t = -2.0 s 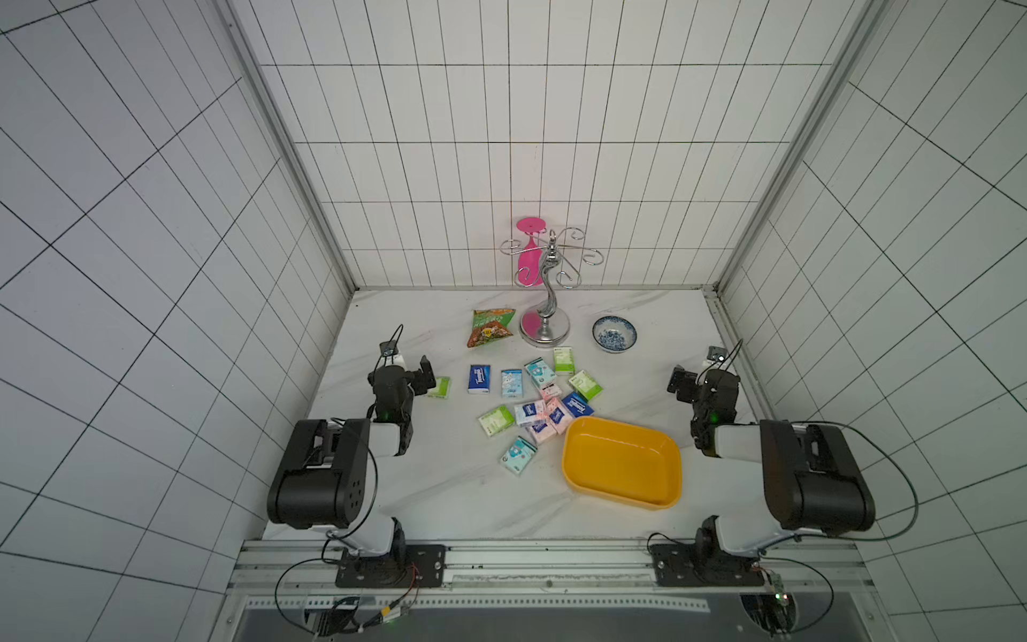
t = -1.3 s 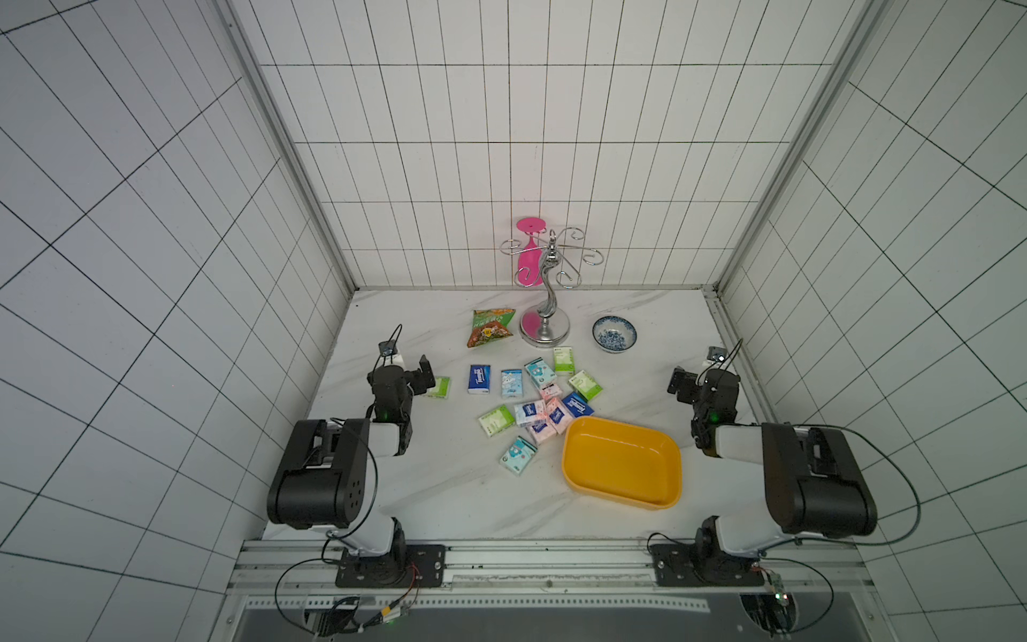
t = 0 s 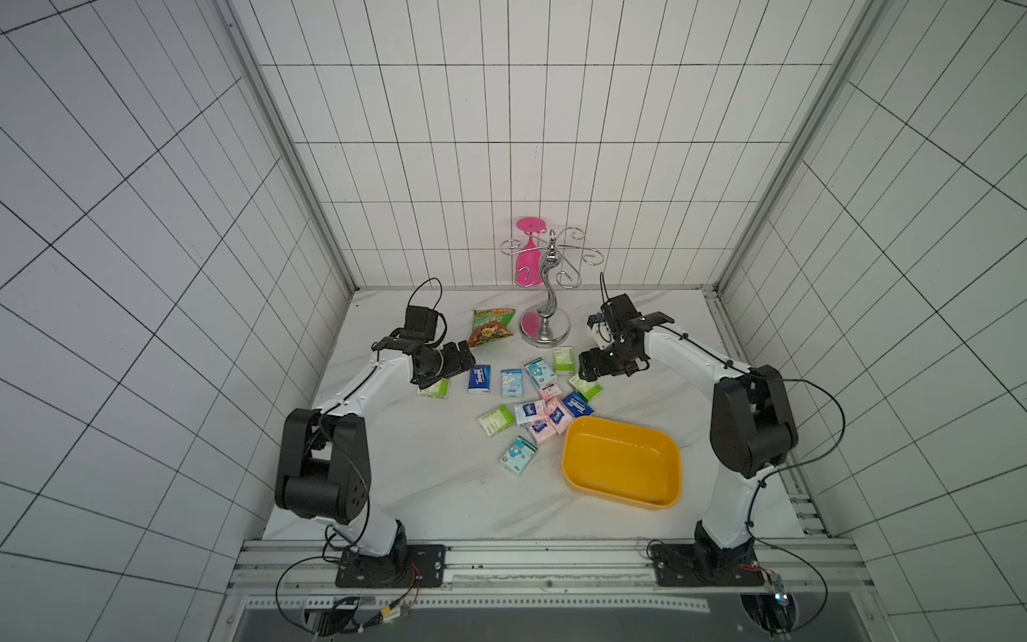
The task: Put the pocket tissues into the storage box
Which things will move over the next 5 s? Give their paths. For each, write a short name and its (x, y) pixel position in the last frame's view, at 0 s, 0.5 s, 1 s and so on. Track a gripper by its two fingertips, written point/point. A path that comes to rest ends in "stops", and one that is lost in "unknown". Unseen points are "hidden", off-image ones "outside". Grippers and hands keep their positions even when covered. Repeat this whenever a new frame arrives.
yellow storage box: (621, 462) (621, 462) (621, 462) (621, 462) (621, 462) (621, 462) (633, 455) (644, 437) stops
green tissue pack: (584, 385) (584, 385) (586, 385) (594, 386) (628, 400) (647, 463) (657, 454) (661, 428) (663, 420) stops
robot's left gripper: (441, 376)/(474, 362) (446, 380)/(478, 365) (447, 382)/(479, 366) (449, 387)/(481, 370) (465, 390)/(497, 376) (465, 389)/(497, 375) (465, 389)/(497, 375) (464, 389)/(496, 376) (464, 391)/(496, 377) (448, 395)/(478, 375) (436, 402)/(462, 378)
robot's right gripper: (580, 376)/(609, 370) (572, 384)/(600, 371) (575, 388)/(596, 377) (580, 381)/(594, 375) (614, 388)/(632, 387) (634, 457)/(653, 458) (646, 449)/(666, 451) (647, 422)/(672, 422) (646, 402)/(677, 403) (583, 384)/(607, 381) (554, 403)/(571, 398)

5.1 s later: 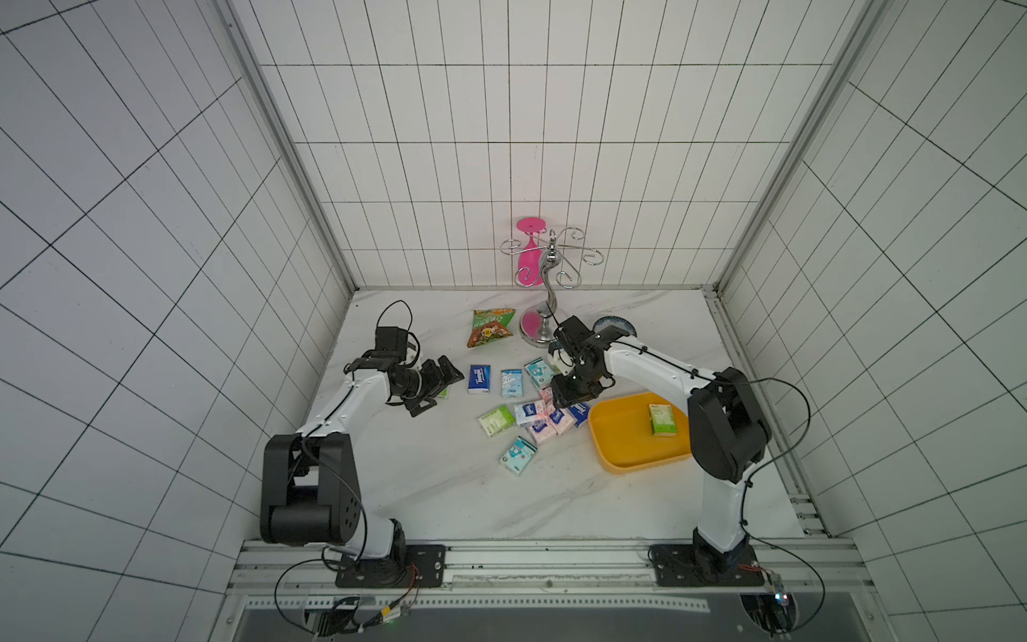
pink tissue pack: (558, 416) (558, 416) (560, 415) (573, 406) (613, 417) (640, 422) stops
robot's left gripper: (436, 401)/(463, 377) (436, 400)/(462, 375) (436, 399)/(462, 374) (456, 375)/(487, 358) (473, 376)/(506, 363) (471, 380)/(504, 367) (470, 381)/(503, 369) (467, 382)/(500, 368) (450, 388)/(480, 368) stops
robot's right gripper: (555, 406)/(571, 401) (551, 413)/(566, 407) (553, 412)/(558, 411) (573, 398)/(579, 396) (642, 406)/(649, 405) (635, 411)/(641, 412) (635, 410)/(650, 411) (618, 403)/(636, 401) (571, 386)/(598, 380) (557, 399)/(585, 392) (553, 407)/(579, 397)

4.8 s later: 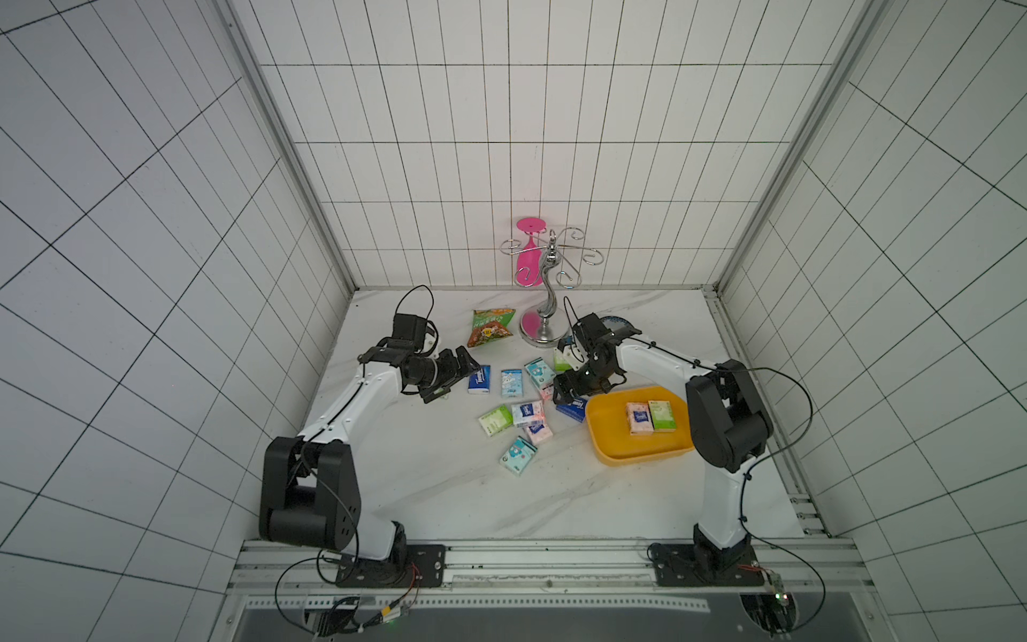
dark blue tissue pack: (573, 404) (573, 408) (572, 409) (581, 400) (602, 383) (633, 422) (620, 424) stops
robot's left gripper: (450, 388)/(479, 368) (450, 390)/(479, 370) (450, 390)/(479, 370) (450, 390)/(479, 370) (451, 391)/(480, 372) (463, 389)/(493, 372) (461, 388)/(492, 372) (460, 389)/(492, 372) (457, 391)/(488, 374) (443, 400)/(472, 378) (432, 402)/(459, 378)
robot's right gripper: (554, 402)/(581, 393) (556, 416)/(580, 404) (562, 412)/(576, 405) (564, 400)/(578, 393) (591, 381)/(607, 376) (623, 423)/(640, 419) (609, 423)/(624, 420) (607, 422)/(629, 418) (608, 412)/(633, 408) (563, 385)/(596, 377) (536, 375)/(567, 366)

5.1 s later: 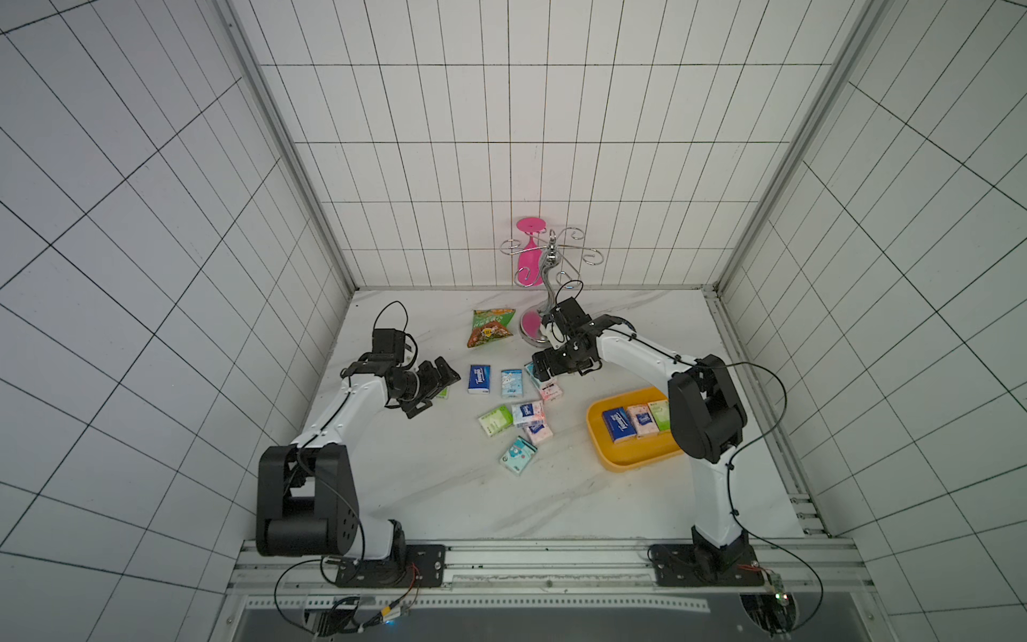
teal tissue pack: (539, 372) (539, 372) (539, 372) (567, 385) (603, 417) (607, 427) stops
green tissue pack: hidden hidden hidden hidden (563, 361) (563, 361) (563, 361) (563, 361) (563, 361) (563, 361) (597, 371)
robot's left gripper: (431, 402)/(459, 378) (431, 402)/(459, 378) (431, 402)/(459, 378) (450, 391)/(480, 371) (465, 385)/(498, 371) (464, 385)/(497, 371) (463, 385)/(497, 371) (459, 386)/(492, 370) (443, 398)/(473, 378) (435, 400)/(465, 378) (433, 398)/(463, 376)
robot's right gripper: (534, 374)/(565, 366) (527, 378)/(554, 369) (537, 378)/(550, 373) (567, 385)/(582, 379) (609, 423)/(625, 417) (604, 432)/(620, 426) (595, 430)/(621, 422) (589, 390)/(618, 385) (560, 362)/(591, 362) (551, 363)/(581, 362) (550, 356)/(576, 355)

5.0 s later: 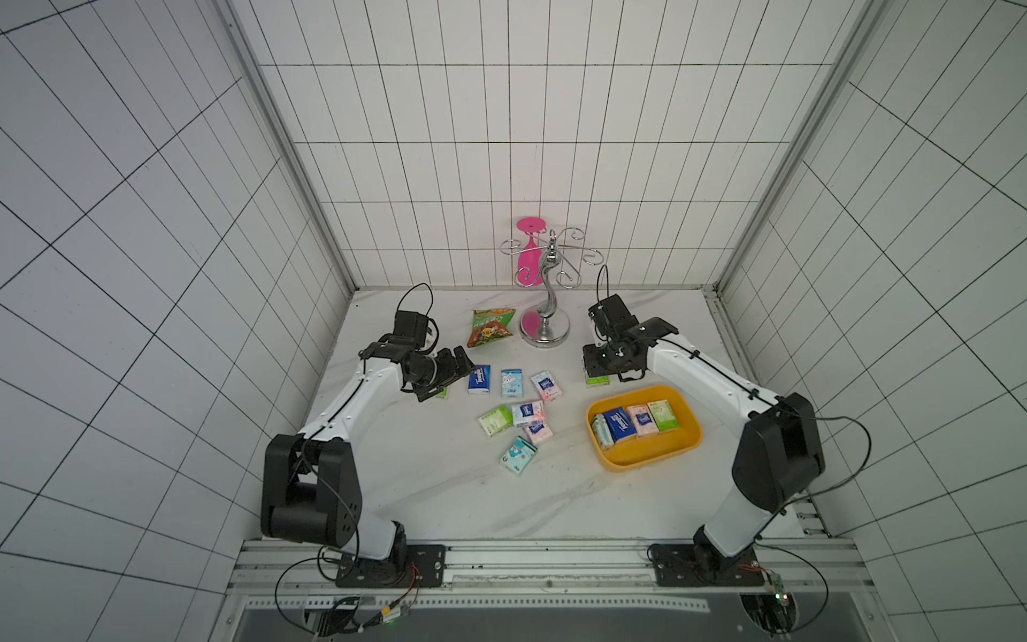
green tissue pack: (597, 371) (618, 390) (657, 413) (659, 413) (661, 414) (661, 414) (661, 414) hidden hidden (666, 411) (666, 411)
robot's left gripper: (433, 398)/(463, 376) (433, 397)/(462, 376) (434, 397)/(463, 375) (453, 384)/(486, 368) (468, 381)/(501, 367) (467, 382)/(500, 369) (466, 382)/(499, 370) (465, 383)/(499, 370) (464, 383)/(498, 370) (445, 391)/(475, 370) (435, 395)/(462, 370)
robot's right gripper: (550, 356)/(576, 355) (557, 356)/(571, 355) (572, 353)/(587, 352) (600, 378)/(616, 375) (643, 408)/(662, 405) (650, 410)/(671, 407) (645, 404)/(669, 404) (631, 424)/(654, 430) (639, 422)/(664, 430) (612, 418)/(642, 419) (548, 399)/(577, 390)

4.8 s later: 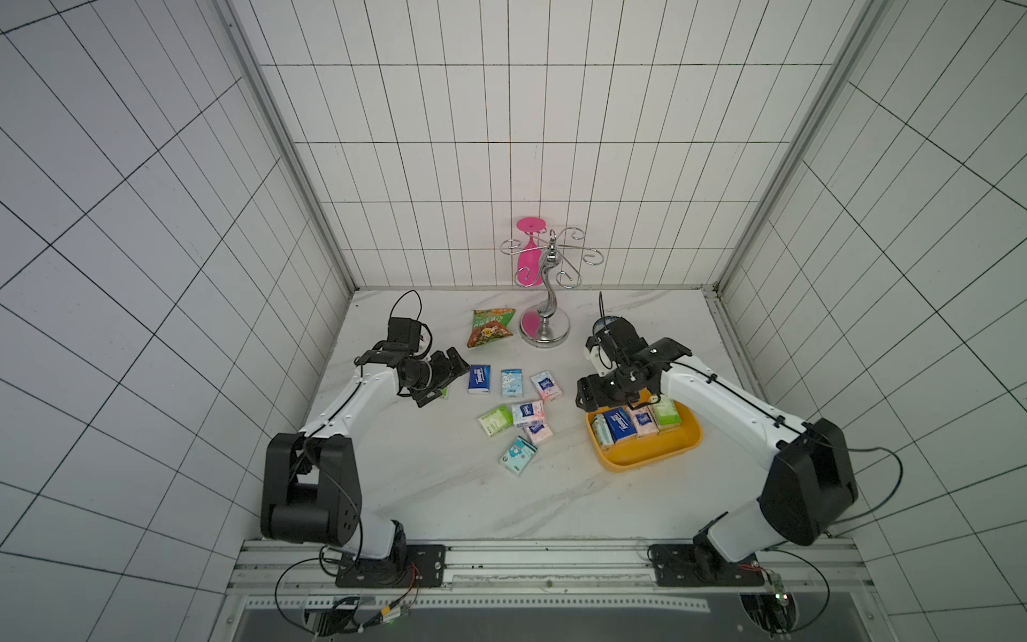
white and blue tissue pack: (528, 412) (528, 412) (528, 412) (528, 412) (527, 411) (538, 397) (584, 396) (636, 407) stops
robot's left gripper: (441, 392)/(469, 369) (420, 410)/(443, 381) (421, 410)/(444, 380) (422, 410)/(446, 380) (422, 410)/(446, 380) (434, 401)/(461, 376) (465, 380)/(498, 365) (466, 382)/(499, 369) (465, 382)/(499, 369) (460, 377)/(493, 362) (440, 397)/(471, 377)
robot's right gripper: (577, 404)/(604, 399) (521, 396)/(547, 383) (509, 412)/(532, 396) (519, 433)/(540, 413) (529, 425)/(541, 413) (533, 411)/(542, 402) (602, 409)/(616, 404) (635, 423)/(651, 421) (634, 422)/(656, 419) (621, 400)/(651, 396) (562, 387)/(589, 379)

